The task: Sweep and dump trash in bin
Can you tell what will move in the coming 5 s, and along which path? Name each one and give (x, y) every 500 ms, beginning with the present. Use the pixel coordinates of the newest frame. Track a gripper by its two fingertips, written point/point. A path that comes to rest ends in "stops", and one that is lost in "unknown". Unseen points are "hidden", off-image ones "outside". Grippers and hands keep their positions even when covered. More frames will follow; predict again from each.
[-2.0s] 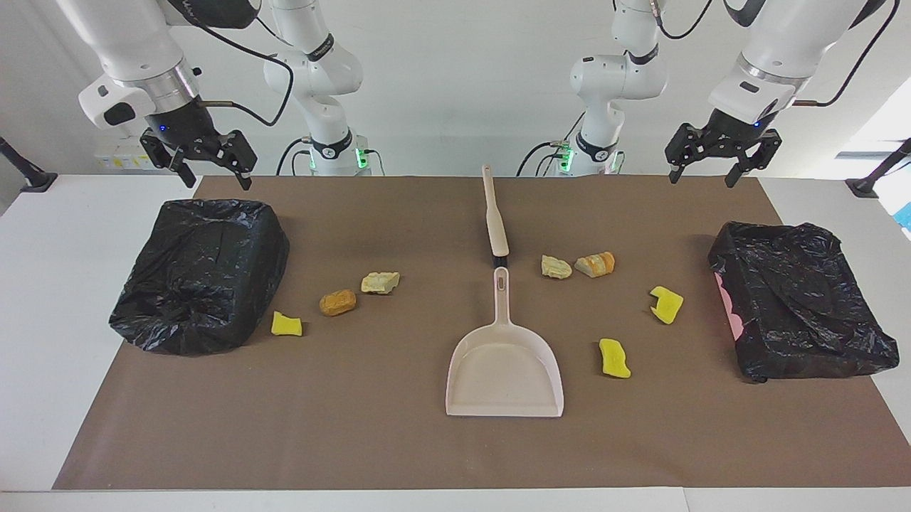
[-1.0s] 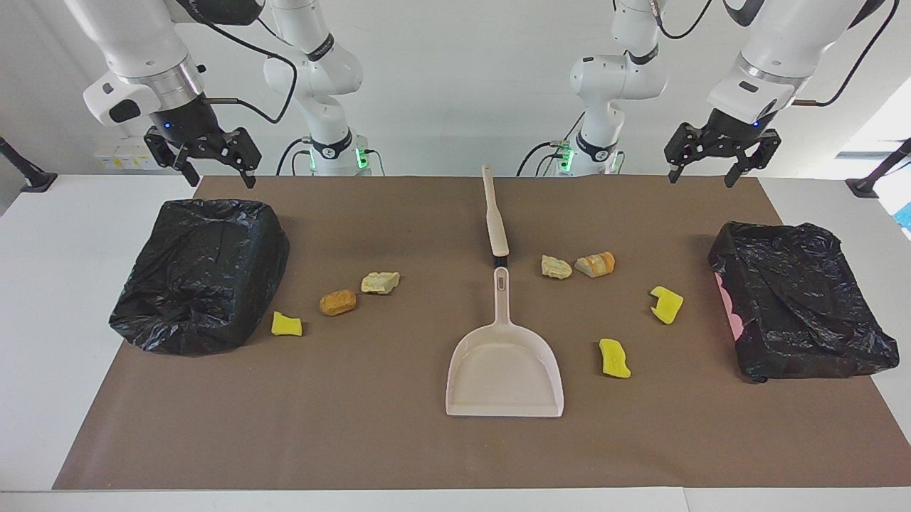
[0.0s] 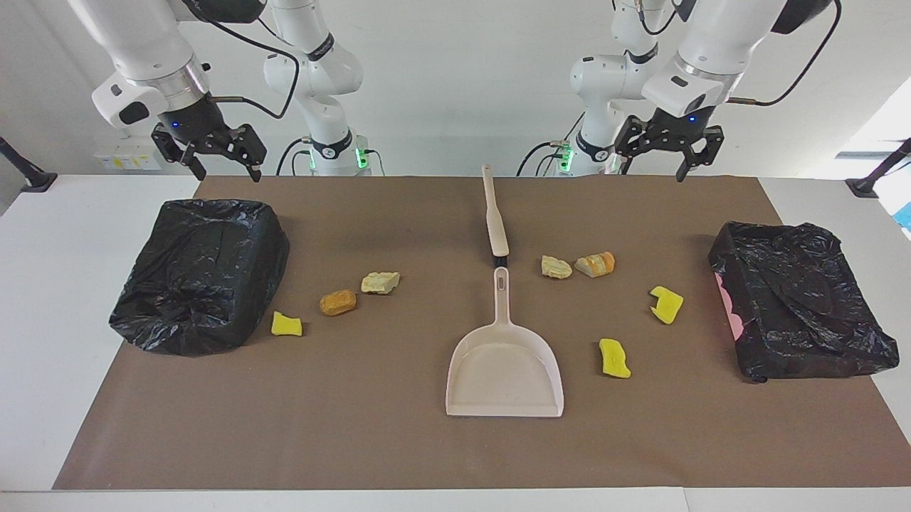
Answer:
beige brush with black bristles: (495, 220) (495, 220) (495, 220) (495, 220) (495, 220) (495, 220) (495, 220) hidden hidden (537, 215) (584, 230)
robot's left gripper: (626, 171)/(677, 177) (557, 158)/(602, 162) (508, 169)/(548, 172) (484, 172)/(521, 175) (475, 180)/(509, 181) (479, 186)/(507, 188) (482, 187)/(501, 188) (486, 188)/(495, 188) (492, 181)/(502, 181) (530, 173)/(540, 173) (582, 192)/(592, 192)
robot's right gripper: (204, 177)/(256, 178) (211, 177)/(262, 178) (232, 194)/(283, 194) (272, 225)/(322, 224) (354, 252)/(402, 254) (409, 278)/(454, 283) (455, 302)/(497, 310) (471, 305)/(512, 313) (477, 306)/(517, 313) (489, 311)/(505, 312) (482, 304)/(496, 305)

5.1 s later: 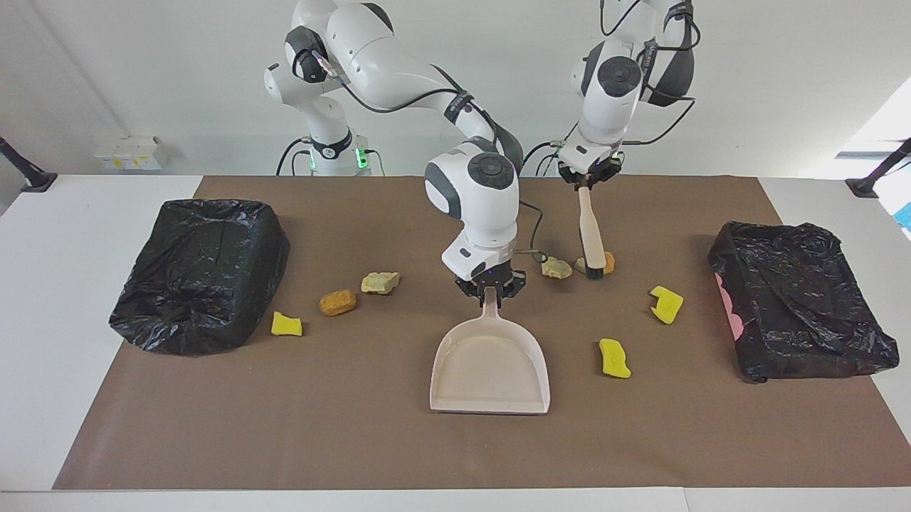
beige dustpan: (490, 357) (492, 352) (494, 305) (494, 283) (496, 276) (504, 276) (509, 277) (505, 282) (504, 283) (486, 285) (496, 280)
beige brush with black bristles: (591, 232) (634, 255) (651, 248) (639, 232) (612, 235) (571, 253) (532, 256) (561, 253) (641, 272) (680, 279) (692, 283)
pale bread chunk: (555, 267) (555, 267) (555, 267) (555, 267) (553, 268) (521, 274) (500, 273) (495, 277) (494, 279) (472, 282) (481, 276)
orange striped bread piece: (595, 265) (595, 265) (595, 265) (595, 265) (592, 266) (556, 285) (511, 290) (507, 292) (505, 293) (483, 298) (493, 292)
robot's left gripper: (587, 196)/(597, 195) (637, 216)/(647, 215) (629, 206)/(639, 204) (609, 196)/(618, 193) (583, 199)/(592, 196) (554, 216)/(563, 215) (526, 218)/(535, 219) (553, 209)/(563, 210) (621, 225)/(632, 225) (659, 233)/(669, 232) (670, 241)/(680, 239)
robot's right gripper: (480, 303)/(494, 303) (456, 292)/(469, 286) (448, 276)/(455, 266) (446, 276)/(447, 264) (446, 273)/(447, 261) (458, 272)/(459, 261) (464, 273)/(464, 261) (458, 276)/(460, 265) (457, 277)/(459, 266) (431, 281)/(433, 269) (444, 277)/(445, 265)

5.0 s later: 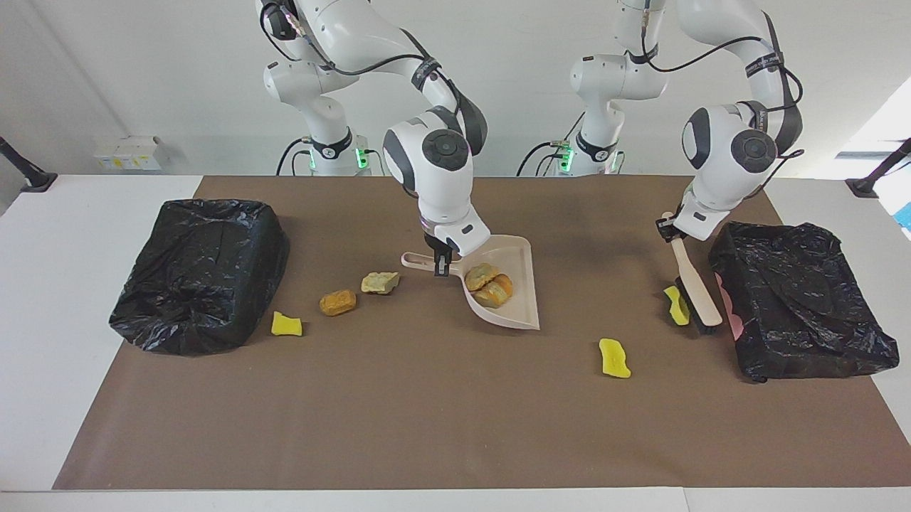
beige brush with black bristles: (693, 283) (670, 291) (632, 289) (586, 281) (540, 273) (530, 250) (536, 236) (567, 251) (613, 299) (646, 341) (649, 350)
orange striped bread piece: (492, 292) (498, 294) (499, 296) (498, 298) (497, 301) (502, 304) (504, 306) (503, 306) (503, 306) (500, 306) (494, 305)
notched yellow-green sponge piece: (676, 306) (657, 310) (621, 307) (576, 299) (531, 292) (516, 282) (520, 278) stops
robot's left gripper: (670, 240)/(680, 238) (654, 251)/(664, 248) (601, 247)/(611, 247) (556, 238)/(566, 240) (521, 221)/(531, 224) (531, 197)/(542, 199) (536, 190)/(546, 192) (559, 202)/(569, 204) (617, 249)/(628, 251) (665, 298)/(677, 302) (661, 297)/(672, 302)

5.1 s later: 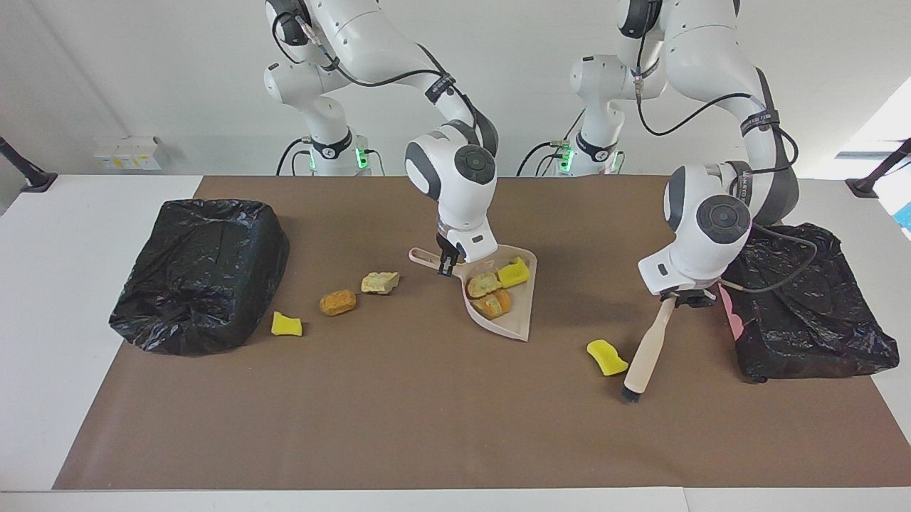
beige dustpan: (494, 287) (496, 287) (498, 287) (498, 287) (498, 287) (492, 291) (472, 297) (400, 279) (326, 263) (243, 250) (178, 235)
beige brush with black bristles: (648, 350) (599, 325) (556, 299) (556, 292) (573, 291) (579, 289) (570, 282) (519, 235) (508, 212) stops
pale bread chunk: (483, 284) (484, 284) (485, 283) (485, 283) (485, 283) (479, 287) (460, 294) (390, 281) (315, 266) (233, 257) (167, 239)
orange striped bread piece: (492, 304) (493, 304) (494, 303) (494, 303) (494, 303) (489, 308) (472, 316) (402, 302) (328, 287) (247, 276) (180, 257)
notched yellow-green sponge piece: (514, 272) (515, 272) (517, 272) (517, 272) (517, 272) (511, 275) (491, 278) (417, 256) (339, 240) (257, 230) (194, 216)
elongated yellow sponge piece: (606, 357) (565, 329) (529, 302) (526, 300) (528, 302) (524, 304) (507, 306) (438, 285) (362, 267) (279, 253) (216, 240)
robot's left gripper: (653, 294)/(663, 299) (606, 272)/(615, 278) (562, 249)/(572, 253) (567, 243)/(577, 245) (569, 242)/(580, 242) (562, 244)/(572, 244) (532, 225)/(542, 224) (500, 188)/(509, 188) (493, 175)/(502, 175) (492, 175)/(501, 175) (485, 175)/(505, 175)
robot's right gripper: (444, 275)/(448, 264) (445, 274)/(449, 264) (447, 274)/(451, 264) (447, 275)/(450, 264) (447, 275)/(451, 264) (431, 290)/(434, 279) (407, 295)/(409, 283) (330, 283)/(332, 269) (253, 275)/(254, 261) (177, 263)/(179, 249) (116, 242)/(120, 228)

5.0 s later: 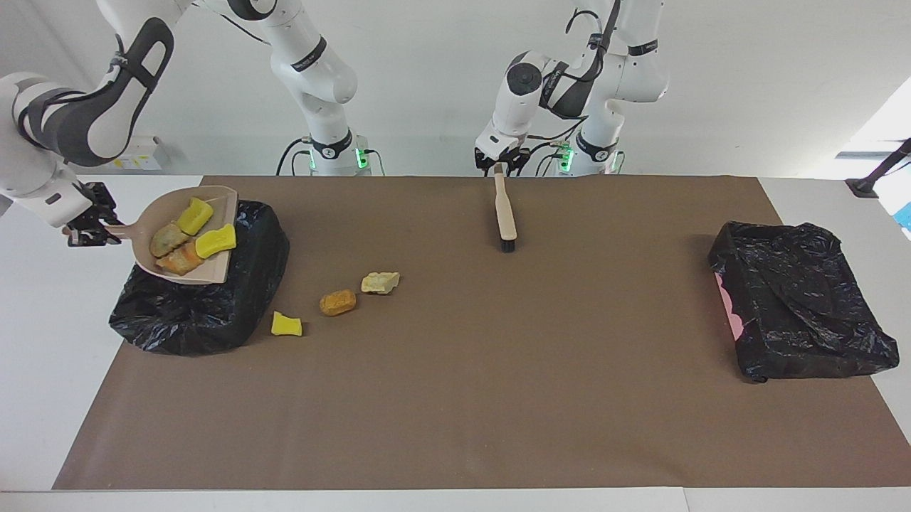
beige dustpan: (179, 235) (152, 234) (137, 226) (119, 209) (134, 204) (191, 218) (294, 248) (368, 283) (427, 304) (472, 321) (490, 334)
pale bread chunk: (168, 239) (138, 237) (149, 234) (187, 229) (202, 230) hidden (202, 232) stops
orange striped bread piece: (181, 257) (152, 255) (159, 257) (184, 261) (186, 262) (181, 266) (171, 269) stops
notched yellow-green sponge piece: (195, 216) (169, 214) (174, 212) (198, 210) (209, 209) stops
elongated yellow sponge piece: (216, 240) (195, 242) (203, 242) (223, 243) stops
robot's left gripper: (486, 175)/(505, 175) (477, 200)/(512, 204) (534, 230)/(578, 234) (638, 205)/(689, 210) (682, 182)/(735, 188) (678, 175)/(732, 182) (680, 169)/(734, 175) (686, 169)/(740, 175) stops
robot's right gripper: (120, 242)/(123, 229) (73, 231)/(77, 218) (84, 215)/(88, 202) (41, 186)/(47, 173) (53, 179)/(58, 166) (135, 200)/(140, 188) (229, 232)/(235, 221) (317, 261)/(326, 250) (399, 262)/(411, 255) (466, 275)/(480, 274) (481, 284)/(496, 284)

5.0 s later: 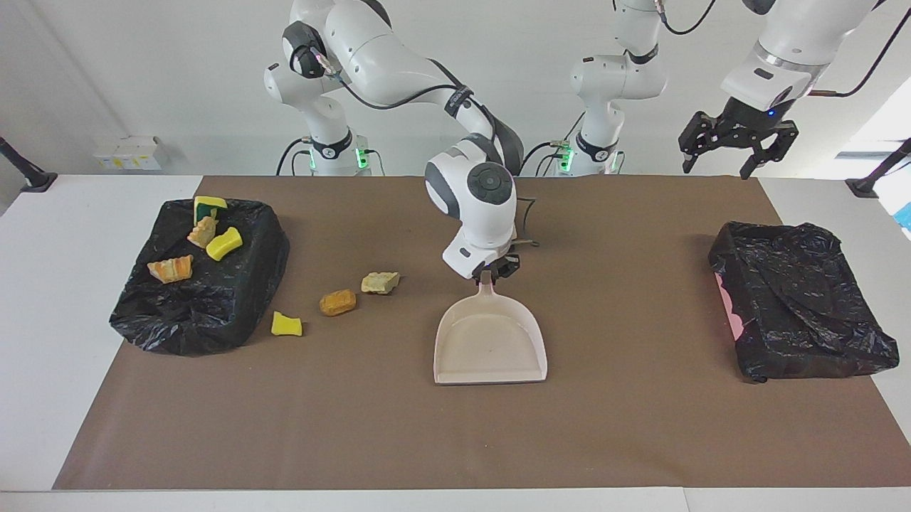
beige brush with black bristles: hidden (504, 208) (504, 208) (504, 208) (504, 208) (504, 208) hidden (444, 211) (393, 228) (331, 264) (263, 309)
robot's left gripper: (690, 169)/(744, 175) (690, 169)/(744, 175) (689, 169)/(743, 175) (672, 172)/(726, 179) (581, 216)/(630, 223) (500, 245)/(543, 252) (471, 272)/(510, 275) (470, 271)/(506, 274) (477, 273)/(500, 275) (484, 274)/(496, 275) (531, 254)/(543, 259)
robot's right gripper: (481, 284)/(495, 283) (467, 258)/(508, 257) (467, 212)/(507, 209) (476, 185)/(512, 182) (485, 187)/(516, 185) (492, 185)/(502, 184) (483, 179)/(492, 179) (448, 173)/(457, 175) (385, 196)/(395, 198) (307, 235)/(318, 236) (263, 271)/(274, 271)

